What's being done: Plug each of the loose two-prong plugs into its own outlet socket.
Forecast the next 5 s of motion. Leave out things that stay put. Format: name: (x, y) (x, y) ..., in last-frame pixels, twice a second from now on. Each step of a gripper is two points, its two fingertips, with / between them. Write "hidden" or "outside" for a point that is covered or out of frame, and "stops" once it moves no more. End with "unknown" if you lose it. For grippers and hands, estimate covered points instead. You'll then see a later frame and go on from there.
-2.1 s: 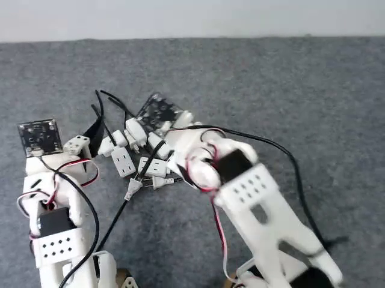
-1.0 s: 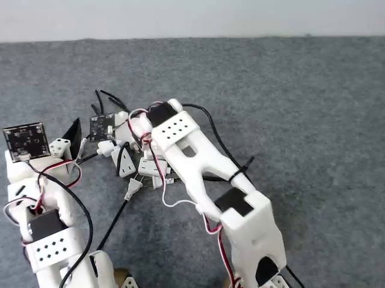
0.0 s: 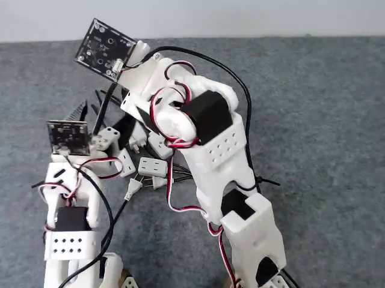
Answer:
white two-prong plug with black cord: (114, 99) (115, 99) (113, 102) (109, 106) (113, 118) (120, 132) (127, 147) (128, 148) (128, 147) (129, 148) (124, 141)
left gripper: (86, 100)/(132, 113) (103, 93)/(147, 117) (95, 89)/(139, 115) (82, 87)/(127, 113) (69, 102)/(112, 117) (54, 121)/(96, 123) (40, 139)/(80, 128) (38, 142)/(78, 130) (38, 142)/(79, 130) stops
right gripper: (128, 105)/(135, 97) (129, 105)/(136, 97) (126, 106)/(134, 98) (123, 108)/(130, 100) (125, 117)/(131, 108) (130, 128)/(133, 119) (134, 138)/(134, 129) (136, 140)/(135, 131) (137, 140)/(136, 131) stops

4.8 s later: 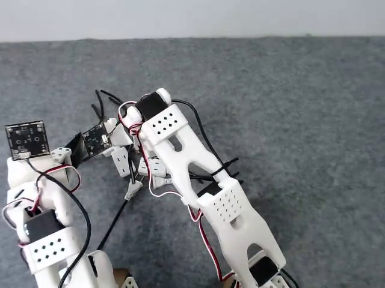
white two-prong plug with black cord: (132, 150) (113, 128) (122, 123) (125, 122) (125, 123) (125, 124) (124, 123) (126, 121) (130, 120) (126, 122) (131, 119)
left gripper: (40, 143)/(81, 131) (40, 143)/(81, 131) (34, 150)/(74, 134) (32, 153)/(72, 137) (34, 155)/(74, 139) (35, 156)/(75, 141) (36, 156)/(76, 141) (40, 154)/(81, 141) stops
right gripper: (141, 140)/(137, 131) (134, 139)/(141, 131) (135, 137)/(145, 133) (135, 138)/(148, 135) (133, 141)/(151, 137) (132, 143)/(154, 140) (130, 140)/(153, 136) (133, 139)/(154, 135) (137, 138)/(156, 135) (136, 140)/(152, 137) (141, 137)/(151, 136)

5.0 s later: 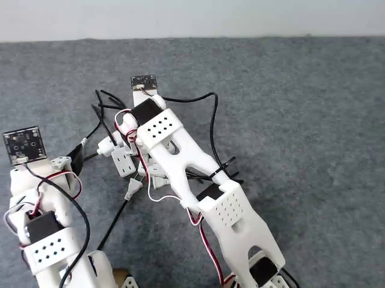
white two-prong plug with black cord: (131, 119) (132, 113) (134, 107) (123, 87) (117, 69) (113, 66) (118, 79) (122, 94) (124, 108) (137, 152) (139, 185)
left gripper: (41, 155)/(82, 143) (41, 155)/(82, 143) (42, 155)/(83, 143) (51, 145)/(95, 136) (74, 120)/(123, 121) (83, 111)/(130, 119) (88, 108)/(135, 121) (89, 111)/(135, 124) (81, 117)/(127, 126) (56, 132)/(104, 125) (41, 145)/(84, 132)
right gripper: (141, 137)/(151, 136) (142, 136)/(151, 135) (142, 133)/(151, 132) (136, 116)/(146, 114) (134, 100)/(144, 96) (132, 97)/(142, 93) (133, 100)/(143, 94) (133, 107)/(143, 101) (131, 114)/(144, 108) (128, 122)/(152, 114) (125, 139)/(151, 129)

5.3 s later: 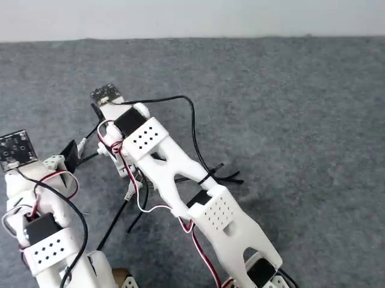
white two-prong plug with black cord: (140, 185) (140, 185) (139, 185) (139, 185) (138, 185) (137, 185) (137, 185) (137, 184) (140, 180) (147, 160) (174, 179)
white outlet socket with black cord: (119, 153) (119, 153) (119, 153) (119, 153) (116, 154) (110, 157) stops
left gripper: (32, 156)/(74, 139) (34, 158)/(75, 141) (37, 157)/(79, 142) (37, 157)/(79, 142) (37, 157)/(79, 142) (37, 157)/(79, 142) (37, 157)/(79, 142) (37, 157)/(79, 142) (37, 152)/(80, 138) (48, 116)/(100, 108) (61, 106)/(121, 105)
right gripper: (119, 152)/(143, 140) (118, 154)/(141, 142) (120, 146)/(143, 135) (121, 150)/(144, 138) (122, 154)/(141, 144) (119, 158)/(135, 150) (121, 159)/(131, 153) (124, 156)/(133, 151) (125, 151)/(133, 146) (129, 129)/(138, 124) (148, 142)/(157, 135)

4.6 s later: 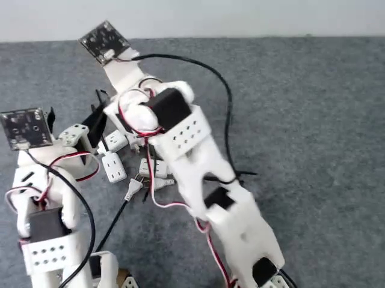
white two-prong plug with black cord: (149, 155) (180, 185) (180, 188) (187, 195) (185, 196) (217, 222) (225, 227) (225, 227) (225, 227) (225, 227) (217, 227)
left gripper: (51, 107)/(105, 101) (63, 106)/(125, 106) (71, 119)/(134, 124) (82, 121)/(136, 126) (85, 122)/(138, 127) (97, 130)/(138, 147) (72, 135)/(120, 135) (69, 143)/(117, 138) (67, 147)/(114, 141) (64, 149)/(110, 142) (63, 149)/(109, 142)
right gripper: (131, 124)/(140, 118) (153, 147)/(161, 140) (147, 151)/(155, 144) (151, 153)/(159, 145) (150, 153)/(159, 145) (147, 159)/(165, 143) (160, 169)/(180, 152) (180, 210)/(200, 194) (183, 228)/(199, 209) (183, 238)/(193, 215) (180, 239)/(189, 218)

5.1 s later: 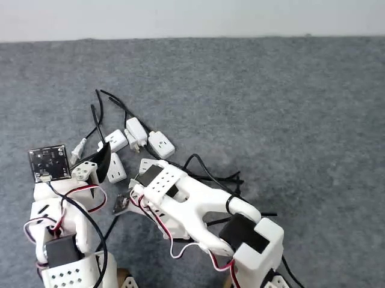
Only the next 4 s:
white two-prong plug with black cord: (215, 227) hidden hidden hidden (208, 202) (196, 187) (190, 188) hidden hidden
left gripper: (63, 149)/(109, 142) (63, 149)/(109, 142) (63, 149)/(109, 142) (60, 146)/(107, 138) (60, 138)/(110, 131) (73, 135)/(126, 135) (92, 140)/(141, 152) (99, 141)/(147, 156) (102, 143)/(150, 157)
right gripper: (180, 239)/(188, 219) (184, 232)/(189, 223) (186, 231)/(191, 223) (186, 220)/(191, 212) (177, 191)/(182, 183) (163, 172)/(168, 164) (156, 170)/(161, 162) (156, 169)/(161, 160) (160, 170)/(165, 161)

